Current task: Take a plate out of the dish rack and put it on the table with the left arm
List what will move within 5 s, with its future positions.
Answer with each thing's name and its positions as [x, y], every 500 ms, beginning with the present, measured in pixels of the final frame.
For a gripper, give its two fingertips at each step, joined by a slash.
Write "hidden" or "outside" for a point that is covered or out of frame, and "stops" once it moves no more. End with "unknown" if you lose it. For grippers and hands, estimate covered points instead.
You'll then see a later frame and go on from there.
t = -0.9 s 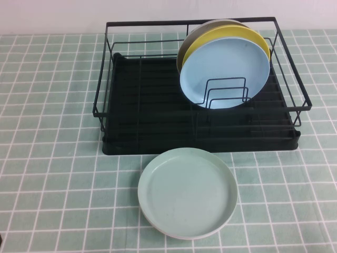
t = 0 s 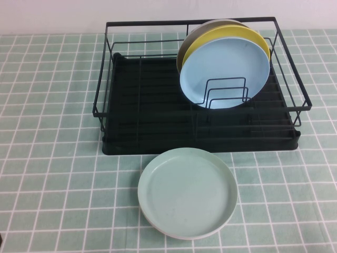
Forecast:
light blue plate: [225, 73] [225, 73] [225, 73] [225, 73] [225, 73] [225, 73] [225, 73] [225, 73] [218, 82] [194, 110] [177, 155]
robot's left gripper: outside outside outside [16, 110]/[16, 110] [127, 22]/[127, 22] [179, 38]/[192, 57] [199, 44]/[210, 63] [200, 48]/[212, 64] [203, 39]/[205, 41] [169, 17]/[171, 18] [137, 152]/[140, 153]

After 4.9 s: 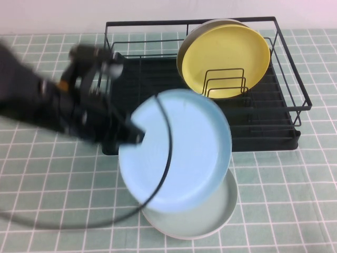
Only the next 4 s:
light blue plate: [175, 151] [182, 173] [186, 184] [188, 188] stops
robot's left gripper: [137, 132]/[140, 133] [146, 168]/[149, 168] [146, 174]/[164, 182] [132, 174]/[146, 183] [89, 131]/[89, 132] [58, 172]/[58, 172] [49, 198]/[49, 198] [7, 230]/[7, 230] [2, 242]/[2, 243]

